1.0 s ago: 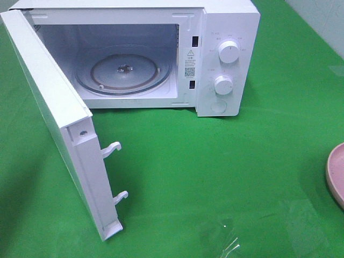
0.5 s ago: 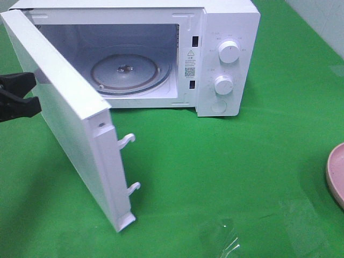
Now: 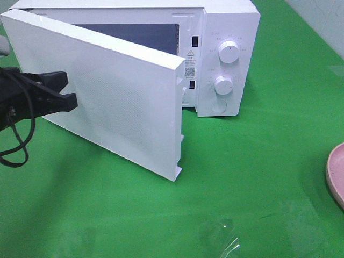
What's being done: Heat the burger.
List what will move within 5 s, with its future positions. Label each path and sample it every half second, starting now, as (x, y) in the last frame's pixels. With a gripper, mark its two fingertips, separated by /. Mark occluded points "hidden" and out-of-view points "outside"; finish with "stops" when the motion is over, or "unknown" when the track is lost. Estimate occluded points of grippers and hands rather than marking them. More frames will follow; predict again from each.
white microwave door: (101, 92) (112, 74) (113, 68) stops
black robot gripper: (67, 78)/(76, 101) (111, 64)/(124, 82) (136, 62)/(149, 79) (149, 70)/(161, 88) (117, 103)/(128, 126) outside outside outside outside outside outside

